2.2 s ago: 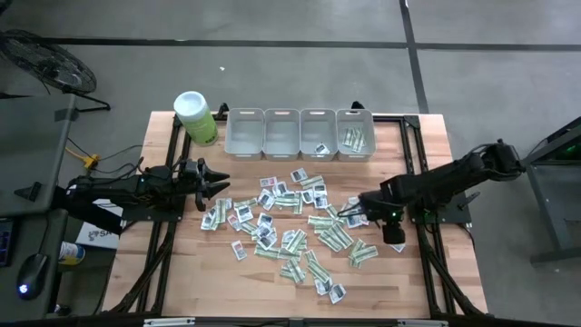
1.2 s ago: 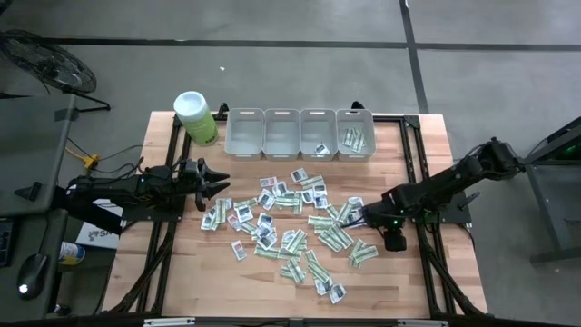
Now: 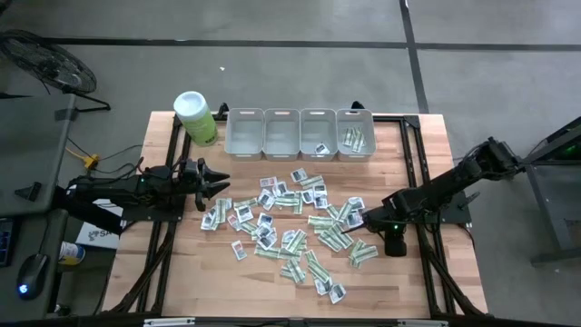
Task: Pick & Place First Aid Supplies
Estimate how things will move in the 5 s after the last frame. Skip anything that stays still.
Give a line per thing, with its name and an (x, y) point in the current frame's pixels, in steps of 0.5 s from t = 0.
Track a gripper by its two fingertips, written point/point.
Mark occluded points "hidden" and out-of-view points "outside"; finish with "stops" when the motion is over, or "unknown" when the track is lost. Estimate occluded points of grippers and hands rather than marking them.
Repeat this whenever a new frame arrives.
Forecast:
red and white packet: hidden (397, 245) hidden hidden (358, 209) (329, 173) (302, 148) (291, 140) stops
robot's right gripper: (391, 245)/(391, 244) (390, 245)/(390, 245) (387, 244)/(387, 244) (378, 233)/(378, 233) (354, 200)/(354, 200) (326, 162)/(326, 162) (297, 141)/(297, 141) (290, 130)/(290, 130) (291, 137)/(291, 137) (291, 137)/(293, 136) (303, 134)/(306, 131)

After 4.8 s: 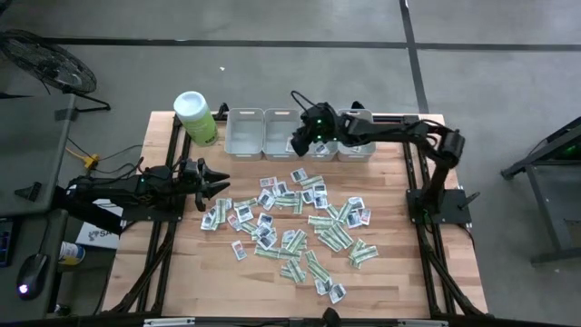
blue and white packet: (356, 203) (356, 203) (356, 203) hidden hidden (356, 203) (356, 203) (355, 203) (351, 197) (339, 178) (324, 151)
robot's right gripper: (293, 134)/(296, 130) (330, 146)/(333, 143) (353, 170)/(356, 166) (366, 191)/(369, 186) (364, 198)/(366, 193) (359, 200)/(359, 194) (358, 202)/(358, 197) (358, 203)/(358, 202) (359, 192)/(359, 192) (345, 171)/(346, 171) (325, 145)/(325, 145)

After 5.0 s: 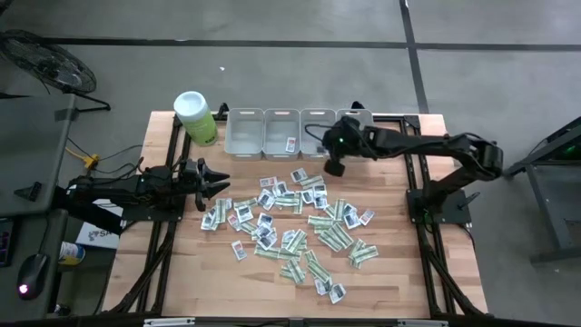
blue and white packet: (324, 151) (323, 140) (323, 139) (324, 134) stops
robot's right gripper: (325, 145)/(325, 145) (325, 137)/(325, 137) (325, 138)/(326, 136) (323, 145)/(326, 138) (323, 173)/(324, 167) (324, 184)/(325, 178) (320, 184)/(321, 178) (315, 185)/(315, 179) stops

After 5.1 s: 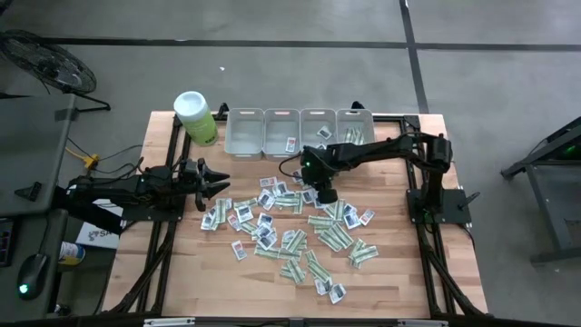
blue and white packet: (324, 134) (325, 136) (325, 147) hidden hidden hidden (326, 153) stops
robot's right gripper: (314, 189)/(313, 183) (315, 190)/(314, 186) (316, 189)/(316, 188) (315, 184)/(315, 184) (314, 174)/(314, 174) (314, 170)/(314, 170) (316, 185)/(316, 180) (313, 197)/(315, 187) (313, 193)/(314, 186) (315, 192)/(316, 185) (315, 191)/(315, 191)

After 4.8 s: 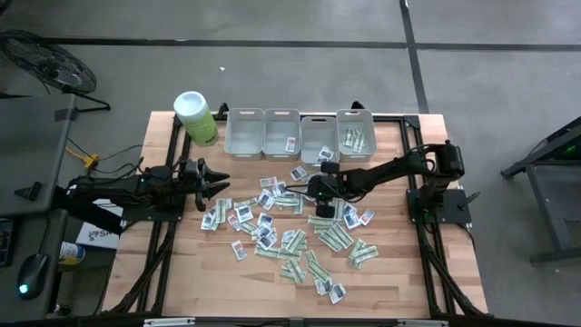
robot's right gripper: (315, 192)/(315, 190) (315, 192)/(315, 192) (308, 198)/(308, 198) (303, 188)/(303, 188) (308, 160)/(308, 160) (316, 153)/(316, 153) (322, 156)/(322, 156) (325, 156)/(325, 153) (324, 155)/(324, 154) (320, 172)/(320, 172) (322, 180)/(322, 180)

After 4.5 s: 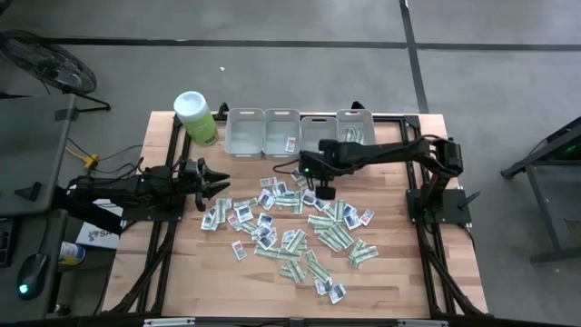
robot's right gripper: (320, 172)/(320, 172) (322, 180)/(322, 180) (324, 166)/(324, 166) (320, 167)/(320, 167) (325, 178)/(325, 178) (349, 197)/(349, 197) (364, 203)/(364, 202) (368, 211)/(373, 204) (366, 210)/(372, 203) (371, 213)/(377, 206) (370, 214)/(375, 207)

